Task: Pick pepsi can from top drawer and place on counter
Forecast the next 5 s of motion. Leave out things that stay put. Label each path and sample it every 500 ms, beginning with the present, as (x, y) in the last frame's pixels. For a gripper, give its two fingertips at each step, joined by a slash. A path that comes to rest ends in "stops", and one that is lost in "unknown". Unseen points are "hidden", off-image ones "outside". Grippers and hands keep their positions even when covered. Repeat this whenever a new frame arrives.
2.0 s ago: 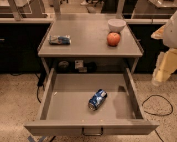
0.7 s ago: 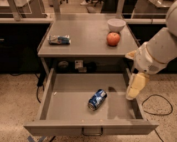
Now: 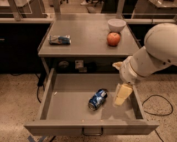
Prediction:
robot gripper: (113, 65)/(116, 105) (112, 65)/(115, 106) (108, 65)/(113, 104) (103, 67)/(109, 103) (97, 71)/(102, 106) (93, 75)/(98, 110) (93, 80)/(100, 114) (91, 83)/(99, 117) (88, 84)/(96, 117) (88, 86)/(96, 116) (88, 87)/(97, 115)

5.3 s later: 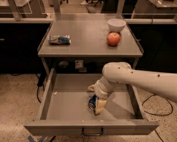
blue pepsi can: (98, 100) (97, 99) (97, 99) (97, 98) (97, 93) (96, 87) (93, 79) (92, 75) (91, 72) (89, 61) (85, 50)
robot gripper: (88, 88)/(97, 114) (88, 94)/(95, 110) (88, 97)/(94, 109) (88, 95)/(94, 108) (87, 89)/(93, 102) (85, 84)/(92, 97) (82, 77)/(90, 90) (81, 73)/(89, 87) (80, 70)/(88, 83) (77, 59)/(86, 73) (73, 50)/(83, 62)

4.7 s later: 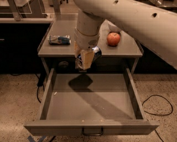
blue pepsi can: (88, 57) (84, 47) (82, 39) (83, 39) (85, 41) (86, 41) (87, 41) (87, 41) (86, 40) (85, 40) (85, 40)
robot gripper: (76, 56)/(85, 69) (71, 46)/(82, 59) (69, 40)/(80, 52) (71, 39)/(82, 51) (74, 39)/(84, 52) (76, 39)/(86, 51) (78, 39)/(87, 50) (79, 38)/(88, 50) (79, 37)/(87, 50) (78, 37)/(86, 49) (76, 32)/(88, 47)

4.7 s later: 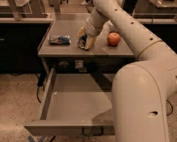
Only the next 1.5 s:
robot gripper: (78, 36)/(86, 49) (75, 30)/(89, 46) (73, 23)/(93, 44) (71, 19)/(95, 42)

